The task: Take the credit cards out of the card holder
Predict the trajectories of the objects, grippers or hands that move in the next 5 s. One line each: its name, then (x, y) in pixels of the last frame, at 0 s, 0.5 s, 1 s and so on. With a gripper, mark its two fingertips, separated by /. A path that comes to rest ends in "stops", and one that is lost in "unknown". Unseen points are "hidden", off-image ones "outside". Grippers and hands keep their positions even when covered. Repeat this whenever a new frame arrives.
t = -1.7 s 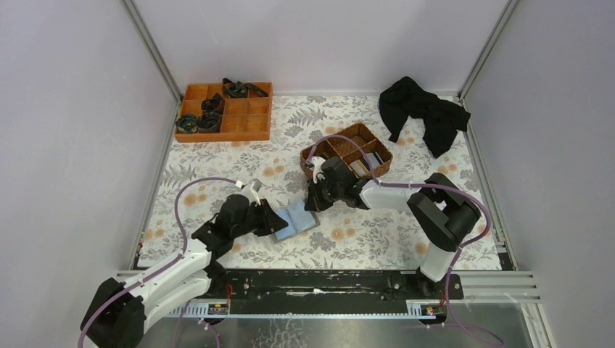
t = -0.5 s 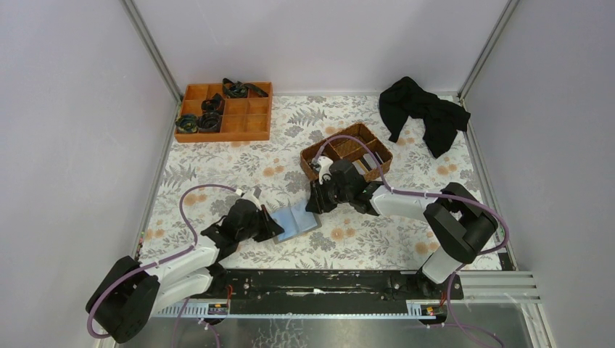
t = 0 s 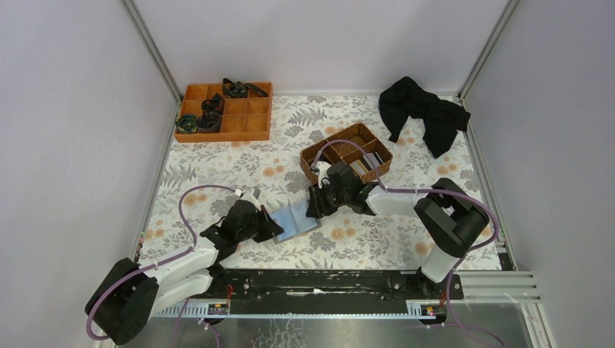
robot's left gripper: (284, 231)/(284, 231) (285, 230)/(285, 230) (285, 230)/(285, 230) (285, 229)/(285, 229) (285, 230)/(285, 230) (285, 230)/(285, 230) (284, 231)/(284, 231) (281, 232)/(281, 232) (270, 216)/(270, 216) (277, 212)/(278, 212) (282, 223)/(282, 223)
robot's right gripper: (306, 213)/(312, 209) (306, 216)/(311, 212) (305, 213)/(310, 209) (307, 215)/(313, 210) (306, 217)/(312, 213) (305, 217)/(311, 213) (299, 222)/(305, 217) (286, 217)/(290, 212) (283, 222)/(288, 217) (280, 234)/(285, 229) (290, 215)/(296, 208)

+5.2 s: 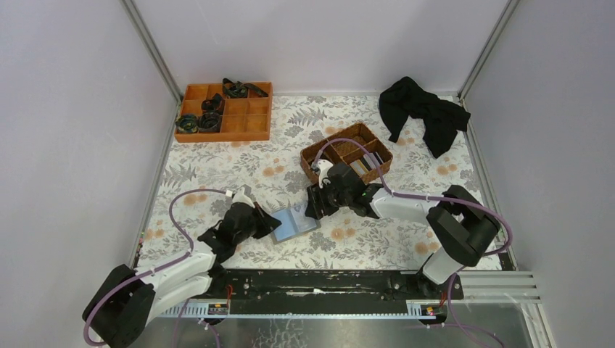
grey credit card with black stripe: (305, 218) (304, 218) (300, 221) (300, 221) (301, 222) (301, 222) (301, 222) (301, 222) hidden hidden (285, 226)
robot's right gripper: (305, 213)/(315, 206) (305, 220)/(315, 212) (309, 219)/(311, 218) (301, 216)/(304, 213) (299, 220)/(306, 213) (299, 221)/(308, 213) (300, 221)/(309, 214) (295, 221)/(304, 214) (288, 220)/(296, 213) (282, 229)/(289, 222) (275, 227)/(282, 220)

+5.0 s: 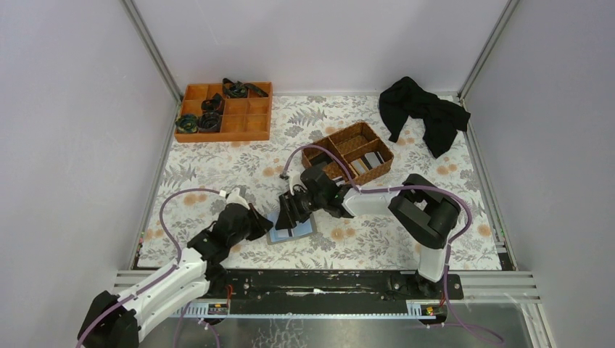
blue card holder: (290, 226) (289, 226) (289, 226) (289, 226) (289, 226) (288, 224) (285, 221) (287, 218) (290, 216) stops
grey credit card with black stripe: (285, 226) (283, 226) (283, 226) (283, 226) (283, 225) (285, 222) (292, 214) (322, 182) (352, 150) (368, 138) (367, 141)
robot's left gripper: (274, 224)/(274, 224) (275, 223)/(275, 223) (280, 229)/(280, 229) (274, 233)/(274, 233) (277, 234)/(277, 234) (279, 232)/(279, 232) (280, 232)/(280, 232) (281, 230)/(281, 230) (284, 214)/(300, 210) stops
robot's right gripper: (275, 227)/(282, 220) (286, 221)/(293, 215) (285, 222)/(293, 217) (286, 225)/(293, 219) (284, 226)/(291, 221) (287, 224)/(288, 223) (293, 217)/(293, 217) (307, 191)/(307, 191) (353, 141)/(353, 141) (370, 142)/(370, 142) (371, 141)/(371, 141)

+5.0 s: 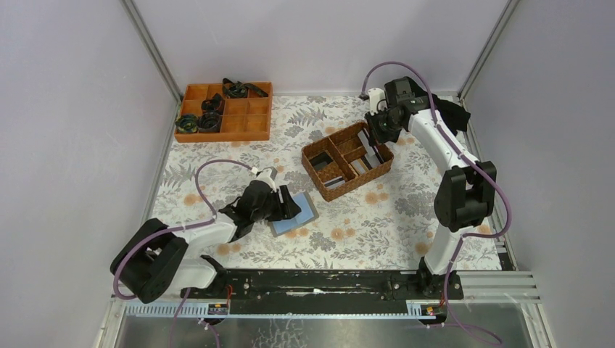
grey credit card with black stripe: (367, 141) (366, 146) (365, 151) (364, 156) (364, 162) (367, 162) hidden (372, 161) stops
robot's left gripper: (287, 211)/(302, 210) (289, 211)/(303, 210) (289, 211)/(303, 210) (290, 211)/(304, 210) (291, 210)/(305, 209) (291, 210)/(305, 209) (297, 212)/(297, 212) (289, 211)/(289, 211) stops
robot's right gripper: (371, 141)/(371, 141) (369, 148)/(369, 148) (368, 154)/(368, 154) (366, 158)/(366, 158) (358, 165)/(358, 165) (346, 164)/(354, 159) (345, 152)/(355, 145) (318, 203)/(324, 197) (312, 207)/(316, 203) (310, 212)/(315, 207) (306, 211)/(309, 208)

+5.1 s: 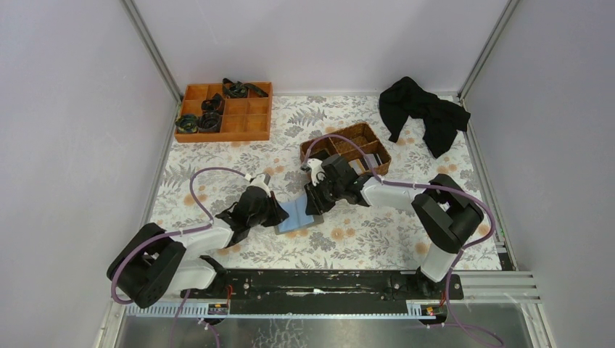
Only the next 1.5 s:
robot's left gripper: (289, 215)/(289, 215) (289, 215)/(289, 215) (288, 216)/(288, 216) (270, 208)/(288, 204)
robot's right gripper: (305, 212)/(309, 208) (295, 211)/(298, 207) (291, 216)/(294, 213) (293, 208)/(305, 193)

